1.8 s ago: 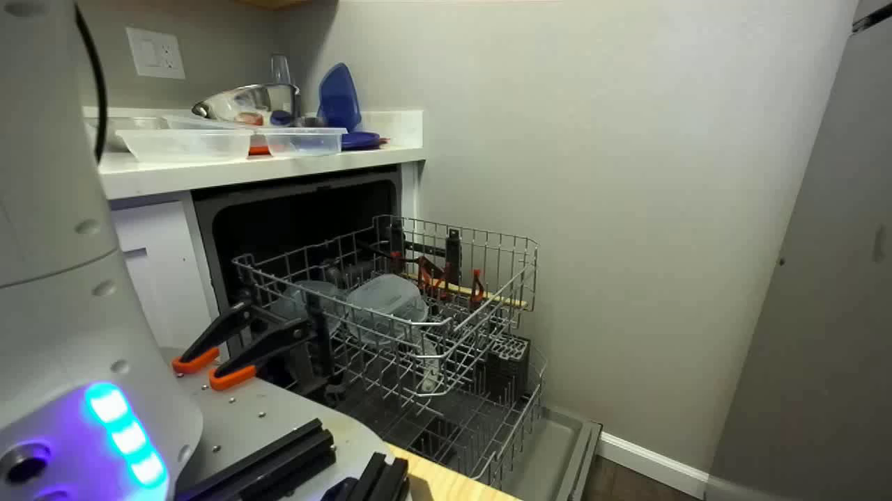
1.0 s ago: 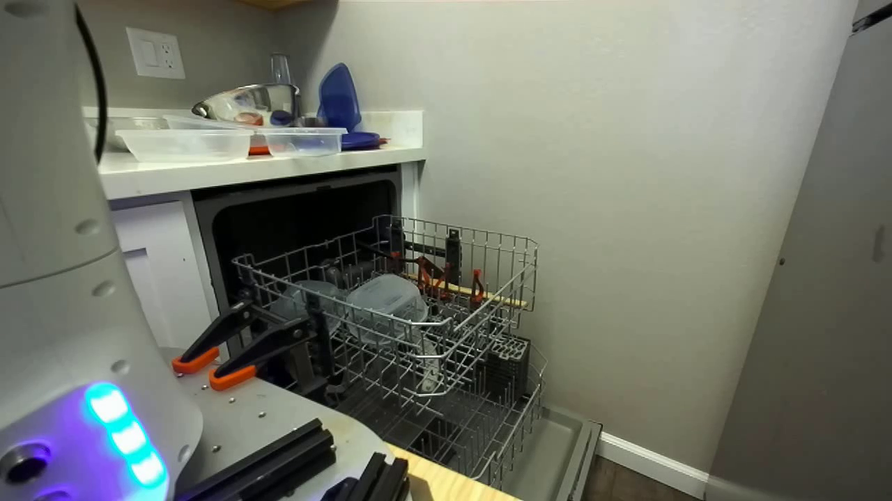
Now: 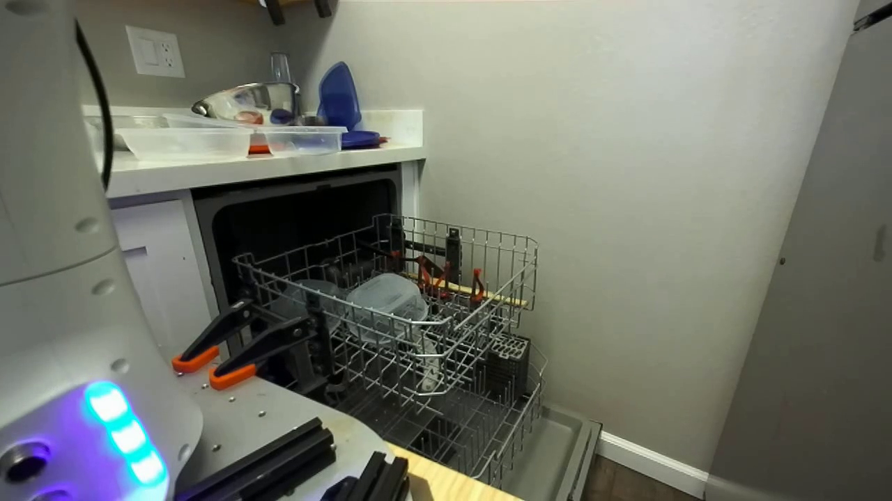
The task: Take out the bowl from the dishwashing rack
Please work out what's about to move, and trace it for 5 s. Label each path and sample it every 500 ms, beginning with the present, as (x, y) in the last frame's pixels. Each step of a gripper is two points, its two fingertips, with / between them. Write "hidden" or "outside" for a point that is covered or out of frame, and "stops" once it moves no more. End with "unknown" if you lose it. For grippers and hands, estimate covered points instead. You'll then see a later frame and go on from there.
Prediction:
gripper: (326, 19)/(284, 27) (340, 50)/(309, 56) (382, 104)/(355, 107) (401, 139)/(374, 141) (397, 138)/(370, 139) (395, 164)/(368, 158) (371, 211)/(344, 195) (381, 220)/(354, 199) (383, 225)/(356, 204) (384, 225)/(357, 204) (361, 257)/(336, 232)

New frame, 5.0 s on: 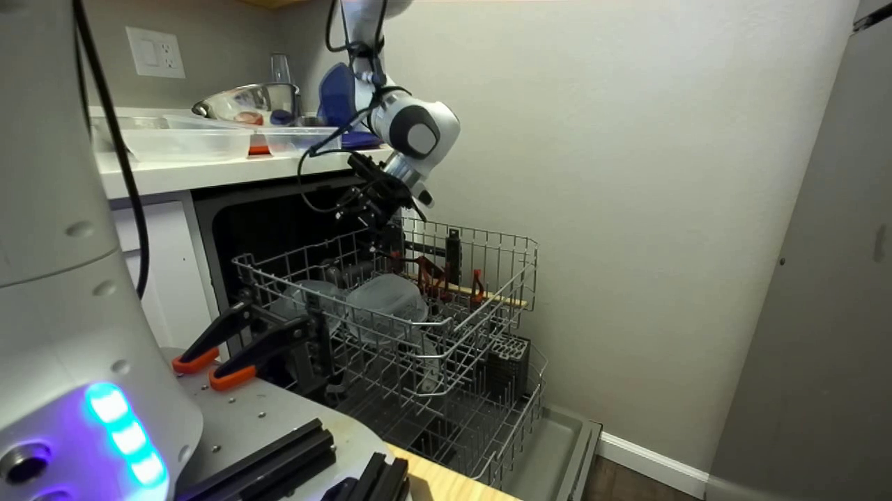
gripper: (361, 257)/(336, 232) (350, 271)/(327, 242) (346, 272)/(324, 243) (344, 278)/(320, 252) (343, 281)/(315, 257) (345, 280)/(313, 257) (349, 282)/(320, 259) (348, 284)/(322, 261) (352, 287)/(326, 266) (356, 293)/(328, 275) (357, 296)/(328, 280)

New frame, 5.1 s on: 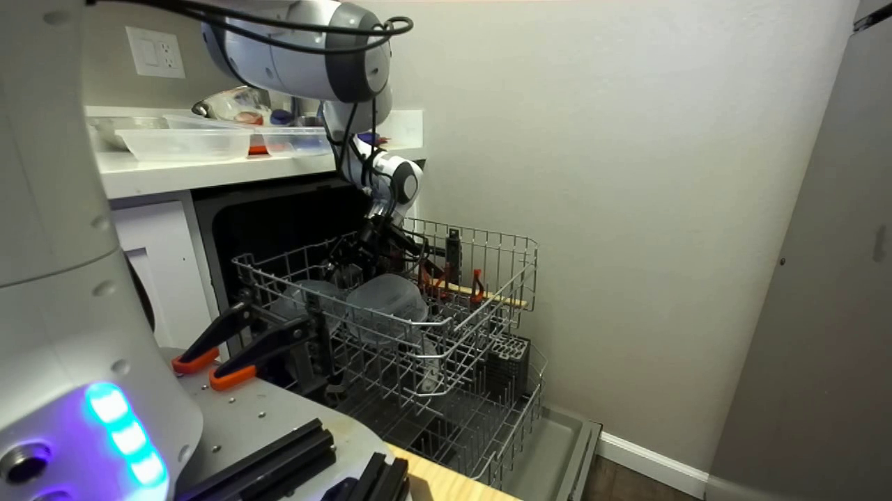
gripper: (358, 297)/(328, 282) (359, 300)/(329, 286) (358, 303)/(328, 289) (356, 304)/(325, 288) (351, 299)/(321, 279) (347, 295)/(318, 274) (347, 294)/(318, 273) (345, 290)/(316, 267) stops

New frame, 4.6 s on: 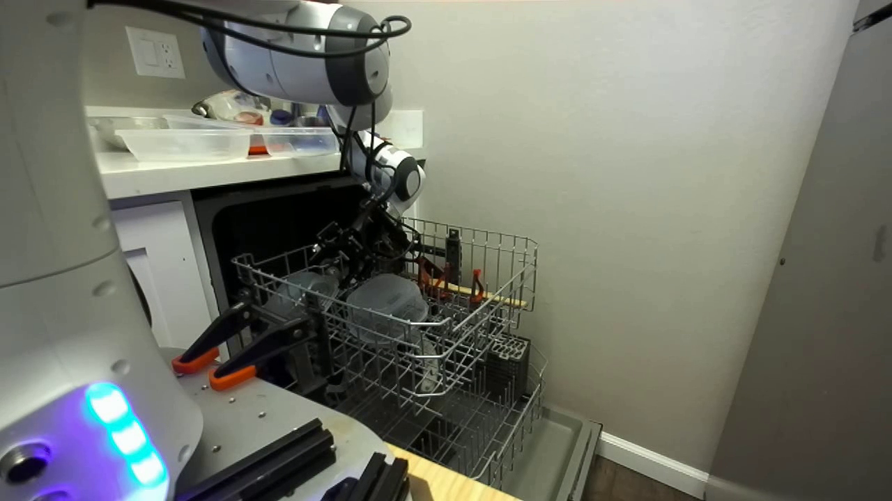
clear plastic bowl: (301, 299) (300, 299) (299, 298) (298, 298) (297, 296) (295, 294) (292, 292) (291, 289) stops
gripper: (340, 288)/(311, 264) (339, 288)/(311, 263) (339, 287)/(310, 262) (336, 284)/(309, 260) (330, 284)/(303, 259) (328, 286)/(301, 261) (323, 277)/(298, 253) (316, 275)/(295, 251) (309, 273)/(291, 248) (310, 274)/(294, 252) (306, 271)/(298, 260)

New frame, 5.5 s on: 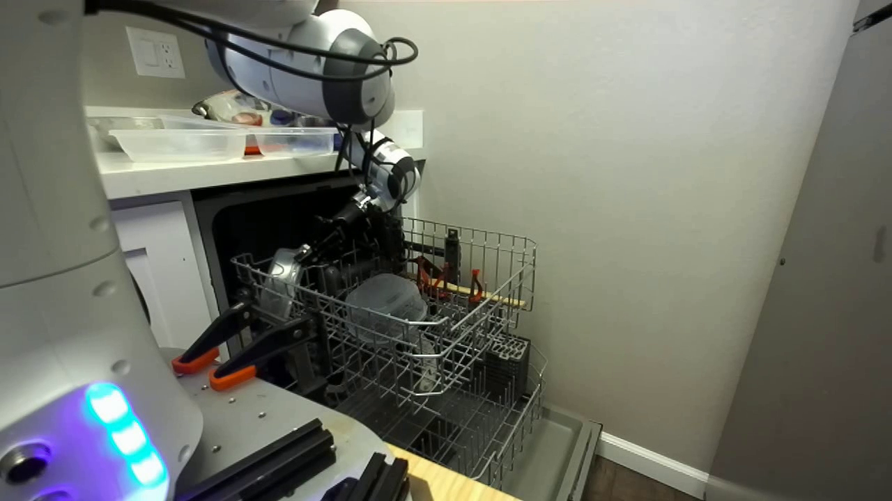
clear plastic bowl: (283, 284) (287, 279) (304, 270) (310, 253) (316, 247) (337, 241) (348, 232) (354, 220) (360, 211) (365, 200) (372, 188)
gripper: (300, 264)/(299, 262) (305, 262)/(304, 260) (329, 259)/(328, 257) (332, 244)/(331, 242) (336, 238)/(335, 236) (356, 235)/(355, 233) (364, 226)/(362, 224) (366, 208)/(364, 207) (366, 197)/(364, 195) (362, 181)/(360, 179) (362, 162)/(359, 160)

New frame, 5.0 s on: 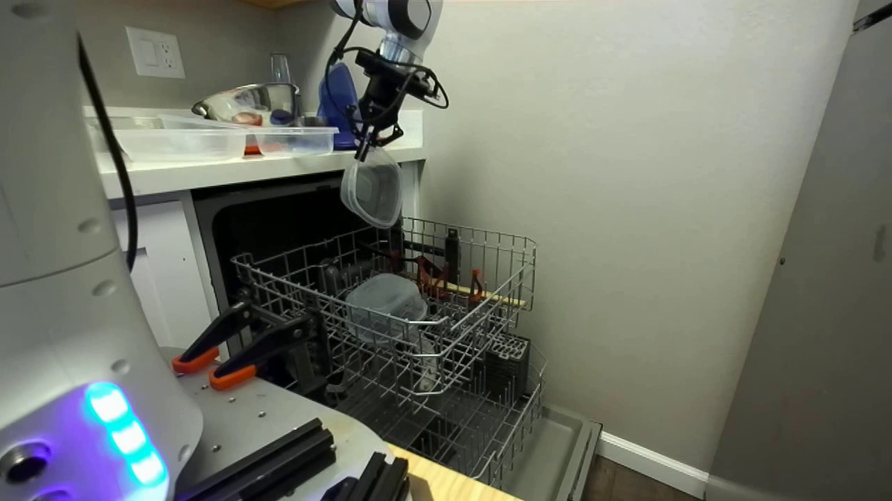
clear plastic bowl: (372, 188) (384, 180) (394, 162) (403, 151) (406, 150) (400, 139) (388, 116) (367, 98) (338, 89) (307, 82) (304, 67)
gripper: (362, 162)/(359, 160) (364, 153)/(361, 152) (369, 137)/(366, 137) (376, 130)/(373, 130) (377, 130)/(374, 130) (379, 126)/(377, 127) (366, 90)/(364, 91) (353, 75)/(350, 76) (326, 55)/(324, 55) (300, 62)/(298, 62) (305, 42)/(304, 42)

